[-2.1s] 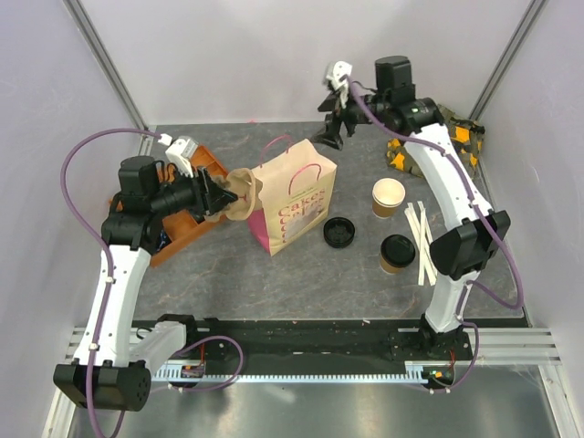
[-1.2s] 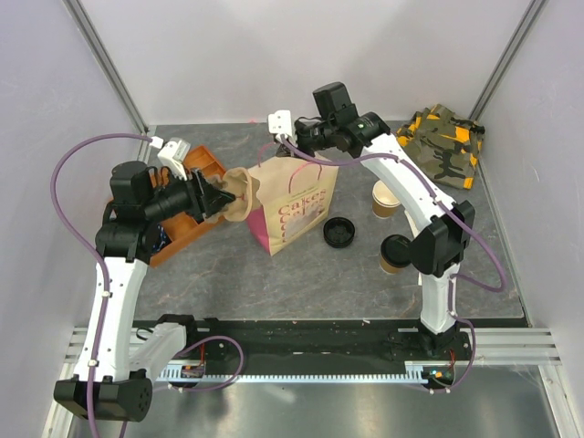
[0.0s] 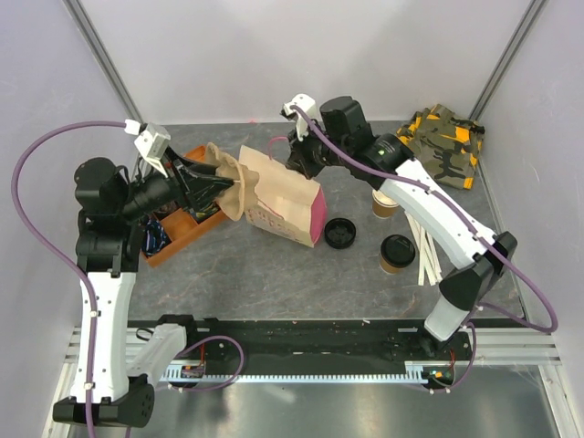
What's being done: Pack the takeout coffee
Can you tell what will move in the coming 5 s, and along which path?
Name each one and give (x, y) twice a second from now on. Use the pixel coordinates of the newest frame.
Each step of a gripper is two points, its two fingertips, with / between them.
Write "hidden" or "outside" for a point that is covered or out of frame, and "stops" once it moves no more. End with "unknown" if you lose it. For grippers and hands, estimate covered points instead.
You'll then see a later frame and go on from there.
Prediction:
pink and tan paper bag: (283, 197) (279, 210) (275, 210) (276, 217) (276, 224) (275, 227) (275, 228) stops
brown pulp cup carrier: (233, 182) (253, 185) (260, 191) (260, 199) (259, 207) (258, 213) (262, 219) (262, 225) (261, 231) (262, 234) (263, 236)
robot's left gripper: (224, 170)/(231, 178) (251, 177)/(255, 185) (258, 181)/(262, 189) (253, 190)/(258, 198) (252, 192)/(259, 203) (246, 195)/(253, 207) (249, 199)/(256, 211) (252, 209)/(258, 221) (254, 212)/(259, 224) (257, 217)/(262, 229) (262, 221)/(267, 233)
robot's right gripper: (288, 164)/(288, 164) (283, 177)/(283, 177) (277, 179)/(277, 179) (274, 184)/(274, 184) (271, 190)/(271, 190) (271, 201)/(271, 201) (270, 201)/(270, 201) (272, 197)/(272, 197) (269, 202)/(269, 202) (275, 201)/(275, 201) (278, 200)/(278, 200)

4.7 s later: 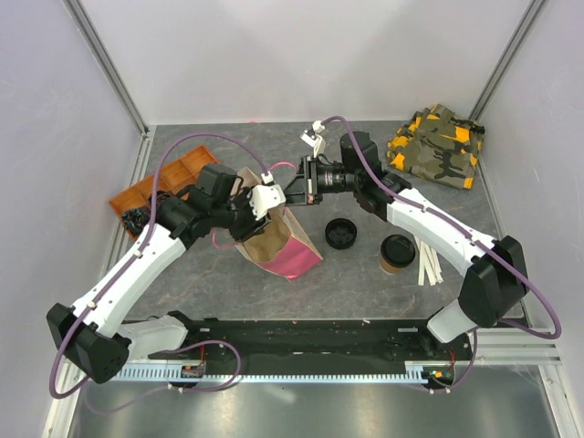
pink and tan paper bag: (276, 232) (276, 234) (267, 250) (264, 258) (267, 258) (270, 259) (272, 256) (276, 250) stops
brown pulp cup carrier: (263, 235) (263, 238) (257, 253) (256, 259) (260, 260) (263, 260) (267, 259) (269, 255) hidden hidden hidden
robot's left gripper: (259, 218)/(264, 230) (262, 222)/(267, 234) (250, 236)/(254, 248) (254, 256)/(259, 268) (257, 255)/(262, 266) (259, 255)/(264, 266) (259, 255)/(264, 267) (260, 251)/(265, 262) (262, 252)/(267, 262) (262, 253)/(267, 264) (255, 242)/(266, 263)
robot's right gripper: (275, 202)/(275, 202) (279, 199)/(279, 199) (268, 218)/(268, 218) (282, 229)/(282, 229) (289, 223)/(289, 223) (298, 216)/(298, 216) (300, 214)/(300, 214) (308, 205)/(308, 205) stops

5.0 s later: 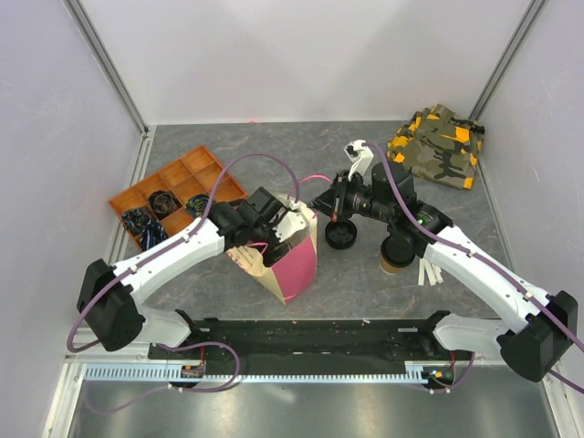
pink and tan paper bag: (276, 249) (274, 251) (273, 253) (273, 254) (274, 250) (281, 239) (296, 227) (295, 248) (281, 261) (288, 266) (297, 266)
brown pulp cup carrier: hidden hidden (265, 263) (265, 265) hidden (276, 250) (300, 231) (297, 245) (280, 270) (285, 270) (292, 264)
robot's left gripper: (255, 241)/(266, 263) (254, 233)/(268, 258) (254, 220)/(271, 246) (253, 206)/(275, 233) (255, 192)/(281, 217) (211, 157)/(246, 174) (191, 177)/(223, 185) (215, 204)/(238, 221) (219, 212)/(239, 231) (237, 212)/(248, 239) (262, 227)/(268, 251)
robot's right gripper: (310, 202)/(310, 202) (309, 203)/(309, 203) (308, 205)/(308, 205) (306, 205)/(306, 205) (304, 205)/(304, 205) (292, 202)/(292, 202) (288, 223)/(288, 223) (291, 235)/(291, 235) (290, 234)/(290, 234) (291, 234)/(291, 234) (285, 221)/(285, 221)

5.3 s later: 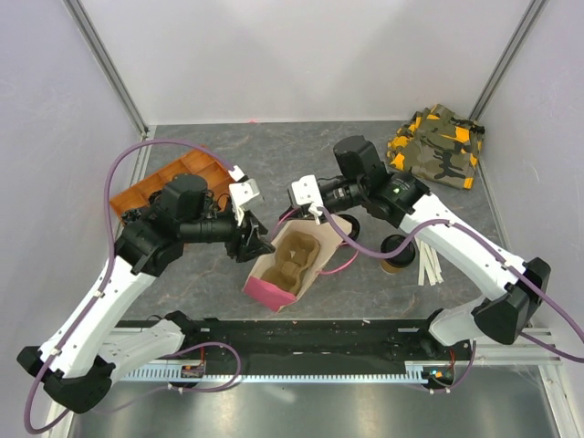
pink and tan paper bag: (296, 263) (294, 256) (289, 251) (280, 238) (267, 233) (279, 239) (283, 241) (283, 243) (282, 247) (299, 262) (295, 269)
brown pulp cup carrier: (291, 262) (292, 256) (289, 259) (275, 247) (267, 236) (275, 245) hidden hidden (281, 249) (299, 265) (296, 280)
robot's left gripper: (268, 231)/(275, 248) (269, 235)/(269, 235) (274, 232)/(274, 232) (265, 210)/(265, 210) (277, 235)/(277, 235) (291, 232)/(291, 232) (302, 233)/(302, 233) (304, 235)/(304, 235) (290, 237)/(290, 237) (280, 236)/(280, 236) (276, 238)/(276, 238)
robot's right gripper: (280, 217)/(280, 217) (267, 209)/(266, 204) (299, 198)/(306, 161) (305, 182)/(305, 182) (307, 228)/(307, 228) (320, 226)/(321, 223) (317, 228)/(317, 228) (313, 242)/(313, 242) (308, 251)/(310, 244) (296, 217)/(304, 184) (303, 222)/(302, 190)

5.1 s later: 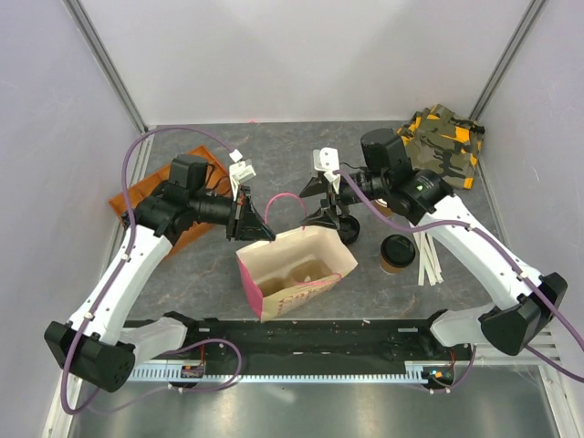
pink and tan paper bag: (294, 270) (294, 248) (294, 246) (284, 244) (281, 243) (279, 244) (278, 245) (277, 244) (278, 247) (279, 249) (282, 252)
brown pulp cup carrier: (296, 282) (284, 249) (286, 249) (283, 246) (281, 247) (281, 248) (280, 249) (280, 250) (280, 253) stops
robot's left gripper: (275, 236)/(275, 236) (261, 213)/(266, 227) (270, 239)/(271, 250) (279, 222)/(280, 223) (279, 240)/(279, 241) (271, 249)/(271, 249) (271, 245)/(272, 247) (276, 232)/(276, 233) (277, 244)/(277, 244) (275, 257)/(275, 260) (276, 264)/(276, 265)
robot's right gripper: (301, 222)/(300, 195) (288, 209)/(288, 209) (287, 215)/(287, 215) (277, 204)/(277, 204) (275, 203)/(275, 203) (275, 202)/(275, 202) (277, 204)/(277, 204) (279, 207)/(279, 207) (277, 210)/(277, 210) (280, 218)/(280, 218) (285, 220)/(285, 220)

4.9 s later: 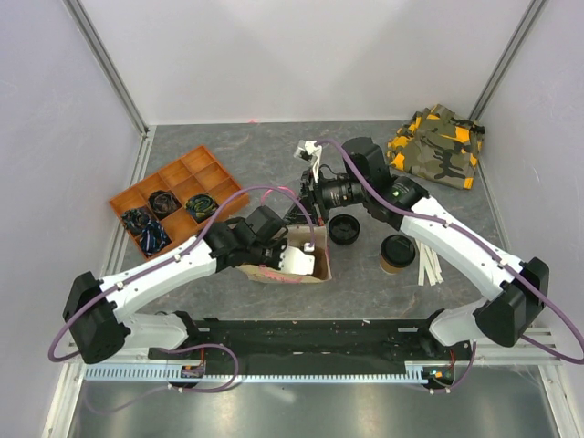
pink and tan paper bag: (282, 253) (284, 251) (281, 254) (285, 255) (289, 256) (292, 256) (289, 251) (287, 252) (286, 263) (284, 271) (281, 267)
brown pulp cup carrier: (284, 255) hidden hidden hidden hidden hidden hidden (290, 257) (291, 255) (290, 267) (282, 262)
robot's left gripper: (276, 263)/(276, 264) (278, 266)/(277, 268) (279, 268)/(279, 268) (274, 282)/(274, 282) (270, 281)/(270, 281) (282, 258)/(281, 264) (285, 232)/(285, 251) (274, 205)/(281, 232) (217, 181)/(246, 211) (206, 200)/(235, 223) (211, 209)/(236, 232)
robot's right gripper: (282, 221)/(282, 221) (287, 212)/(287, 212) (288, 199)/(288, 199) (289, 199)/(289, 199) (290, 200)/(290, 200) (290, 199)/(290, 199) (290, 199)/(290, 199) (288, 194)/(288, 194) (291, 228)/(291, 228) (286, 251)/(286, 251) (279, 242)/(279, 242)

